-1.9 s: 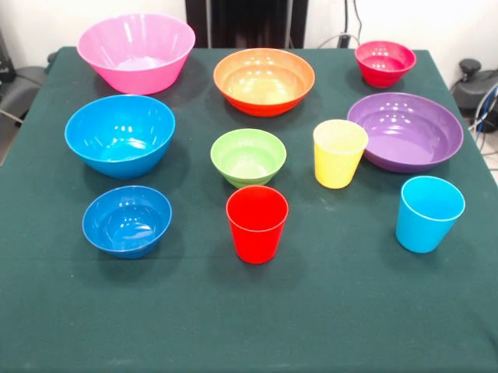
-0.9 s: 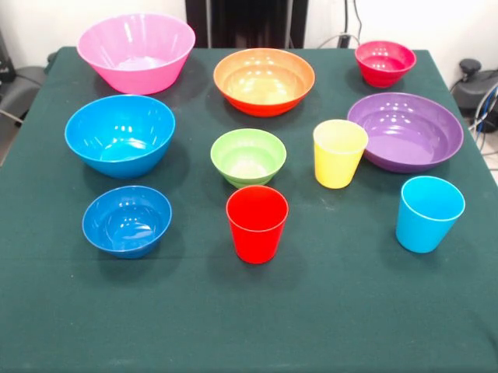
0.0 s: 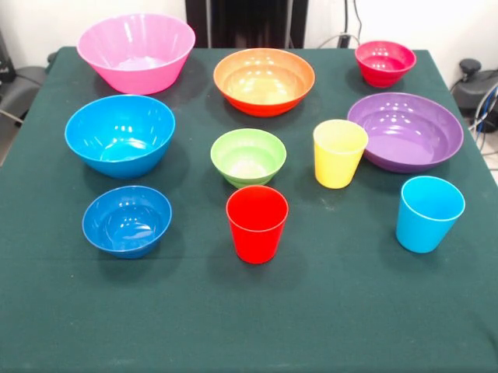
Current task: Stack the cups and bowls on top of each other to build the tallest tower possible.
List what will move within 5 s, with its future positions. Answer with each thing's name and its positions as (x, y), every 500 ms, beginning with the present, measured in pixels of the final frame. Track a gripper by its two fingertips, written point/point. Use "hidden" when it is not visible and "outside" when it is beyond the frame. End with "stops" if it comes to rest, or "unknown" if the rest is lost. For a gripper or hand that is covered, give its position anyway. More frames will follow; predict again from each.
gripper: outside outside outside (230, 22)/(192, 22) (223, 37)/(185, 38) (213, 49)/(174, 50) (210, 66)/(171, 69) (201, 82)/(161, 86) (194, 97)/(154, 102) (181, 108)/(141, 113) (173, 112)/(134, 118)

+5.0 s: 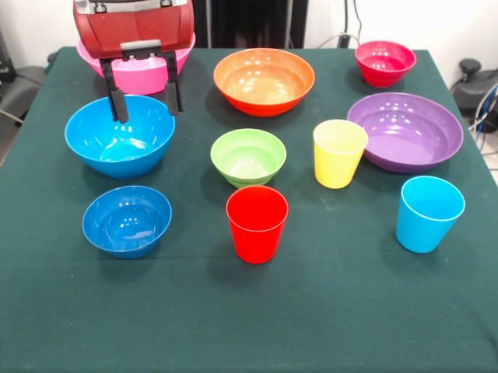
gripper: (173, 112)/(134, 118) (169, 101)/(130, 106) (167, 88)/(129, 94) (157, 89)/(120, 94) (150, 92)/(112, 97) (142, 100)/(106, 104) (145, 112)/(111, 117) (161, 115)/(129, 121) (170, 120)/(138, 126) (182, 124)/(152, 130) (186, 124)/(158, 131)

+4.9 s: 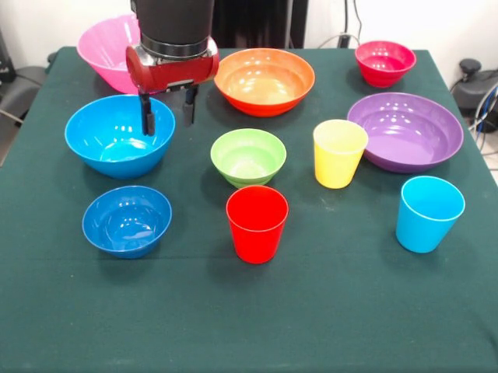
gripper: (187, 124)/(159, 131) (179, 124)/(151, 130) (170, 119)/(143, 124) (164, 112)/(138, 117) (148, 104)/(122, 107) (137, 99)/(111, 101) (126, 94)/(100, 96) (119, 90)/(93, 92) (122, 86)/(96, 88) (135, 83)/(109, 86) (150, 92)/(125, 96)

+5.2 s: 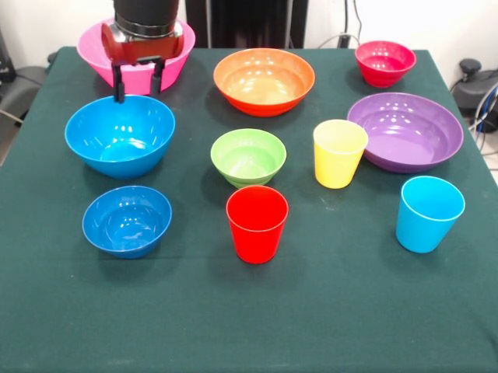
gripper: (156, 96)/(130, 100) (165, 100)/(140, 105) (167, 100)/(142, 106) (167, 103)/(142, 108) (174, 104)/(150, 110) (175, 99)/(153, 105) (169, 99)/(148, 105) (164, 103)/(144, 109) (170, 109)/(153, 115) (174, 108)/(158, 114) (160, 106)/(160, 106)

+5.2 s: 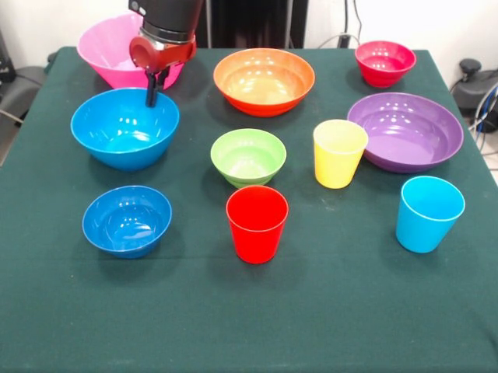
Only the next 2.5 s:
large light blue bowl: (125, 128) (115, 109) (104, 80) (111, 57) (140, 32) (170, 6)
gripper: (157, 103)/(157, 103) (152, 85)/(152, 85) (152, 51)/(152, 51) (168, 30)/(168, 30) outside outside

